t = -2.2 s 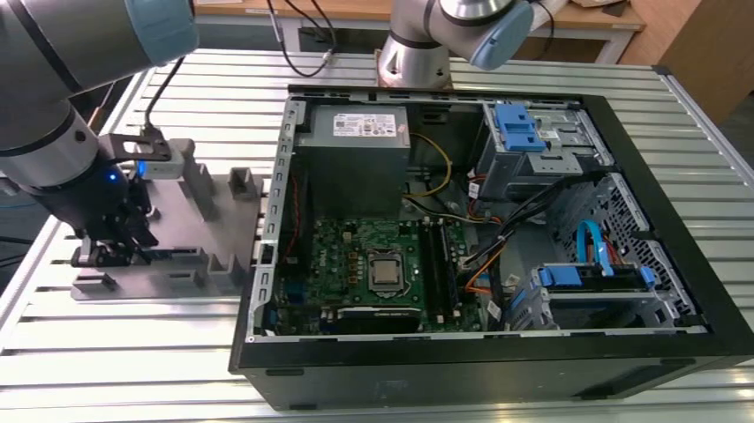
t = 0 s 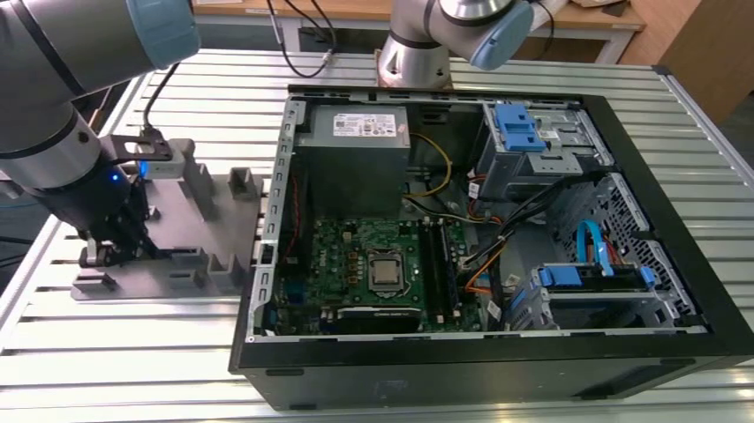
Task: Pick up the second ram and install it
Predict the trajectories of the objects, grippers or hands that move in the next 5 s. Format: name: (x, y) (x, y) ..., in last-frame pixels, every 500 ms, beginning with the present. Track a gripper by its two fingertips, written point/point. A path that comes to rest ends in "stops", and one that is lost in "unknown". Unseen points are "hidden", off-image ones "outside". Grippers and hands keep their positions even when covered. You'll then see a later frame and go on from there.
RAM stick: (143, 256) (143, 256) (143, 256) (140, 254) (137, 251) (134, 248) (132, 245) (131, 242) (130, 240) stops
gripper: (148, 254)/(147, 256) (148, 254)/(147, 256) (148, 254)/(147, 256) (146, 252)/(146, 255) (143, 248)/(142, 250) (141, 245)/(140, 248) (139, 243)/(138, 245) (137, 241)/(137, 243) (136, 239)/(135, 242) stops

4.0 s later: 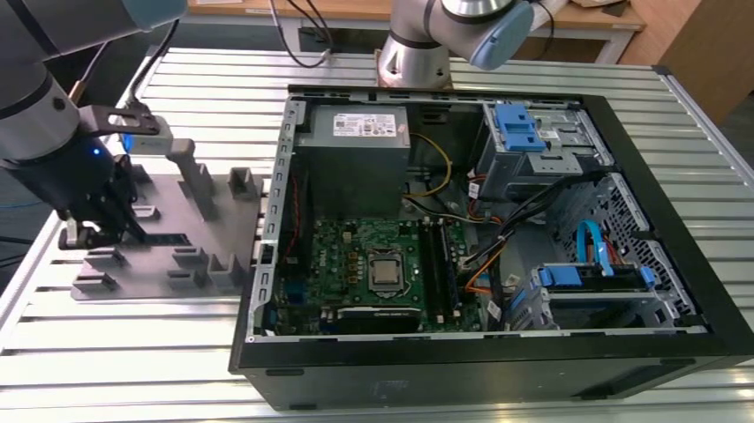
RAM stick: (130, 240) (128, 238) (126, 236) (124, 234) (122, 231) (121, 228) (118, 226) (116, 223) (114, 220) (112, 217) (110, 213)
gripper: (136, 239)/(135, 242) (135, 237)/(134, 240) (133, 235)/(132, 237) (131, 232)/(130, 235) (129, 230)/(128, 232) (127, 227)/(126, 230) (125, 225)/(124, 228) (123, 222)/(122, 225) (120, 219)/(119, 222) (117, 215)/(116, 218) (114, 211)/(113, 214)

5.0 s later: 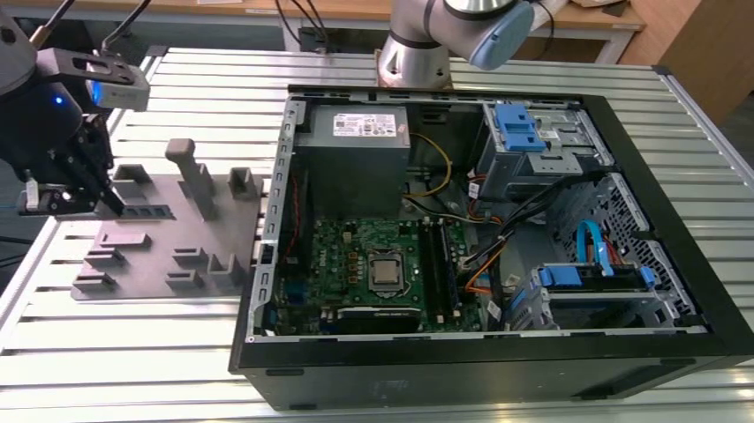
RAM stick: (110, 213) (107, 209) (104, 206) (102, 203) (99, 200) (96, 196) (94, 192) (91, 189) (88, 186) (86, 183) (83, 180)
gripper: (114, 211)/(113, 214) (111, 208)/(110, 211) (108, 204)/(107, 207) (106, 201)/(104, 204) (103, 198)/(102, 200) (101, 194)/(99, 197) (98, 191)/(97, 194) (96, 189)/(95, 191) (93, 185)/(92, 188) (91, 182)/(89, 185) (88, 178)/(87, 181)

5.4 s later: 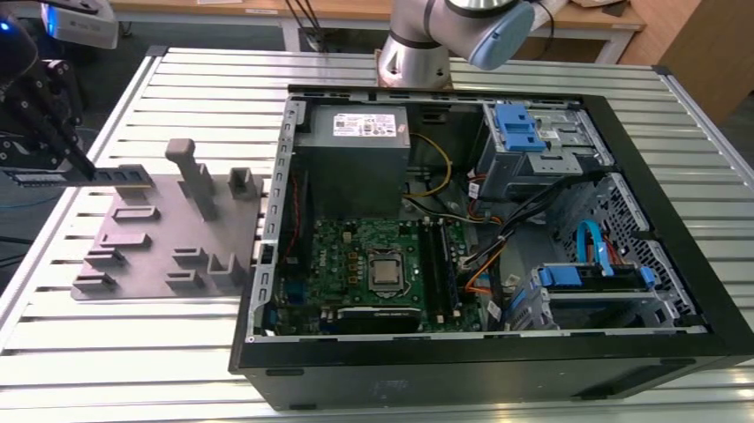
RAM stick: (81, 177) (77, 173) (73, 168) (68, 161) (66, 158) (64, 155) (62, 153) (68, 152) (79, 152) (91, 152) (105, 152)
gripper: (86, 176)/(84, 178) (82, 171)/(81, 174) (78, 166)/(76, 169) (73, 159)/(71, 162) (66, 151)/(64, 154) (65, 150)/(64, 153) (65, 150)/(64, 153) (74, 150)/(72, 153) (89, 150)/(87, 153) (104, 150)/(102, 153) (117, 150)/(115, 153)

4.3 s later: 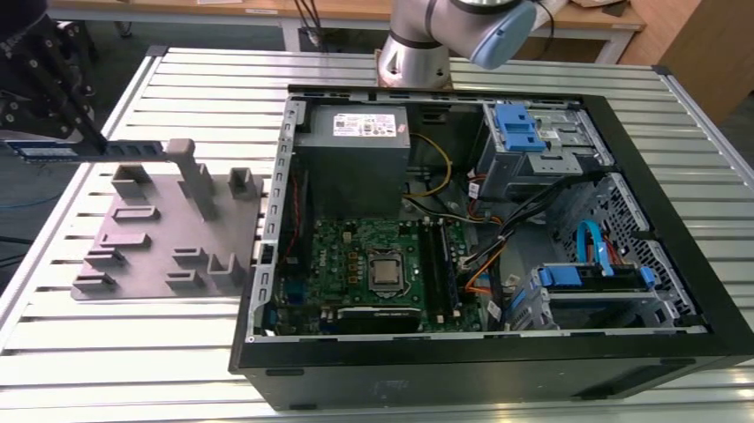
RAM stick: (86, 152) (99, 152) (113, 152) (126, 152) (140, 152) (155, 152) (170, 152) (184, 152) (198, 152) (212, 152) (225, 152)
gripper: (98, 150)/(96, 153) (112, 150)/(110, 153) (124, 151)/(123, 153) (137, 151)/(135, 154) (149, 151)/(148, 154) (162, 151)/(161, 154) (178, 151)/(177, 154) (193, 151)/(192, 154) (207, 151)/(206, 154) (220, 151)/(219, 154) (233, 152)/(232, 154)

